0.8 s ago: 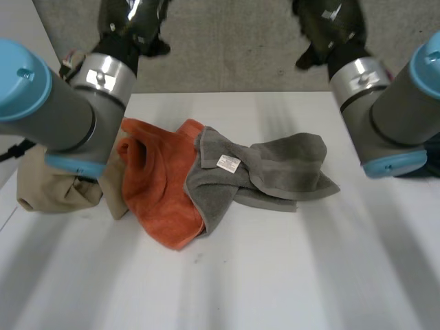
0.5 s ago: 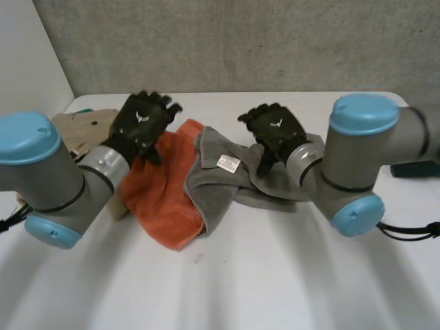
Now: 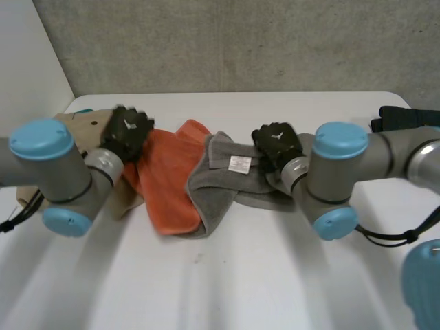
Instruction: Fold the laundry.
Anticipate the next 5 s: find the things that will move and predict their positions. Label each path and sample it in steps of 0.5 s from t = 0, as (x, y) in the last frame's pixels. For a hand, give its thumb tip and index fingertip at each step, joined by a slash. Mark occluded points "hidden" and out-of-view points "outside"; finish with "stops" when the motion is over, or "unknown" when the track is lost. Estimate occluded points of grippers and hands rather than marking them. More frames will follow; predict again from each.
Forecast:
orange towel: (166, 175) (105, 148) (69, 133) (60, 129) stops
grey towel with white label: (249, 177) (247, 186) (260, 189) (269, 192) (273, 183) (279, 167) (281, 164) (276, 147) (266, 99) (262, 121) (257, 152)
left robot hand: (140, 155)/(152, 124) (92, 121)/(99, 67) (125, 178)/(138, 112) (160, 228)/(175, 159) (174, 236)/(184, 169) (198, 246)/(203, 183) (169, 194)/(168, 159) (138, 115)/(136, 102) (132, 63)/(133, 52) (144, 123)/(147, 111) (148, 155)/(152, 142)
right robot hand: (264, 165)/(254, 138) (298, 171)/(284, 142) (339, 185)/(315, 141) (314, 221)/(299, 164) (286, 194)/(277, 144) (287, 117)/(273, 82) (329, 99)/(315, 67) (374, 78)/(363, 50) (391, 57)/(382, 35) (372, 143)/(365, 116) (349, 193)/(346, 164)

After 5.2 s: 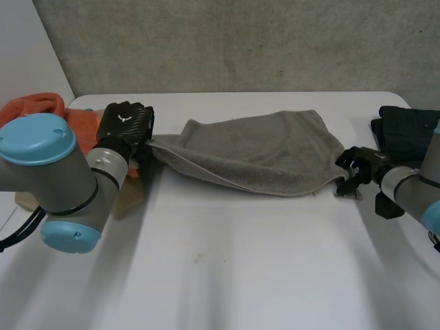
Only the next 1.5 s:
grey towel with white label: (256, 153) (265, 186) (270, 128) (265, 98)
left robot hand: (146, 153)/(150, 140) (137, 230)/(146, 214) (127, 118)/(134, 102) (133, 85)/(138, 71)
right robot hand: (340, 192)/(338, 163) (395, 213)/(382, 190) outside (392, 93)/(387, 74)

